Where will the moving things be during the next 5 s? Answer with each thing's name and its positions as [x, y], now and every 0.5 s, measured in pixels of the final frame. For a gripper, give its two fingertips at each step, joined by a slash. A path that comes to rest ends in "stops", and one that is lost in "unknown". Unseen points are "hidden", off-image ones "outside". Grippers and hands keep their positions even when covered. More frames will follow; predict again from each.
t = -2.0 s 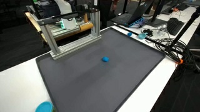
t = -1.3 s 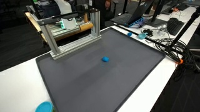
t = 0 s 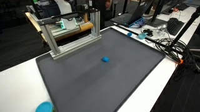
gripper: outside outside [80, 4]/[91, 3] [79, 7]/[90, 5] [79, 7]/[90, 5] [82, 6]/[92, 4] [81, 6]/[91, 4] [80, 6]/[90, 5] [80, 7]/[90, 5] [79, 9]/[89, 7] [79, 9]/[89, 7]

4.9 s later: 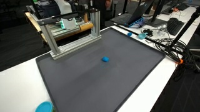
wooden roller: [86, 24] [86, 24] [86, 24] [86, 24] [86, 24] [87, 24] [90, 20] [95, 16] [100, 11] [104, 16] [107, 22]
gripper: [79, 9]/[89, 7] [78, 9]/[89, 7] [79, 7]/[89, 6] [80, 7]/[90, 6] [81, 8]/[88, 7] [81, 8]/[88, 7] [82, 9]/[87, 8] [82, 8]/[87, 7] outside outside [106, 2]/[112, 2]

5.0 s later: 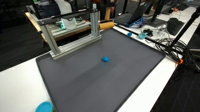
wooden roller: [107, 22] [108, 39] [107, 44] [105, 46] [103, 48] [104, 49] [105, 50] [106, 52] [105, 54] [107, 55] [108, 55]
gripper: [106, 2]/[112, 2] [106, 24]/[113, 22] [105, 29]/[112, 28] [101, 37]/[107, 36] [98, 36]/[104, 34] [100, 37]/[106, 35] [102, 37]/[107, 35] [103, 39]/[108, 37] [103, 42]/[109, 40] [103, 43]/[109, 41] [105, 42]/[112, 40]

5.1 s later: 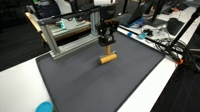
wooden roller: [108, 55] [105, 54] [104, 54] [103, 53] [103, 49] [103, 46] [105, 48] [106, 52] [105, 53] [105, 55] [105, 56]
gripper: [105, 42]/[111, 40] [103, 42]/[108, 40] [102, 42]/[108, 40] [101, 42]/[106, 40] [100, 43]/[105, 41] [99, 35]/[104, 33] [103, 35]/[108, 33] [104, 41]/[109, 39] [102, 42]/[108, 40] [102, 44]/[108, 42] [104, 45]/[110, 43]

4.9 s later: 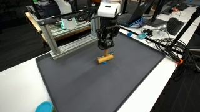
wooden roller: [105, 56] [106, 56] [106, 56] [105, 57] [106, 57] [107, 59] [111, 63] [112, 62] [106, 54] [105, 54] [105, 56]
gripper: [104, 45]/[110, 43] [104, 45]/[110, 44] [104, 46]/[110, 44] [103, 46]/[110, 45] [103, 49]/[109, 47] [104, 50]/[110, 47] [108, 53]/[114, 50] [110, 52]/[116, 48] [104, 39]/[109, 37] [104, 42]/[109, 39] [103, 45]/[108, 43]

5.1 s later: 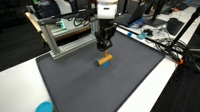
wooden roller: [105, 57] [105, 57] [104, 57] [104, 57] [103, 57] [101, 57] [100, 57] [98, 56] [95, 54] [93, 50] [96, 48]
gripper: [103, 47]/[108, 44] [103, 47]/[108, 44] [102, 47]/[107, 44] [101, 47]/[107, 45] [101, 47]/[106, 45] [100, 47]/[106, 45] [99, 47]/[104, 45] [98, 47]/[103, 44] [96, 46]/[101, 43] [92, 45]/[97, 42] [96, 34]/[99, 30]

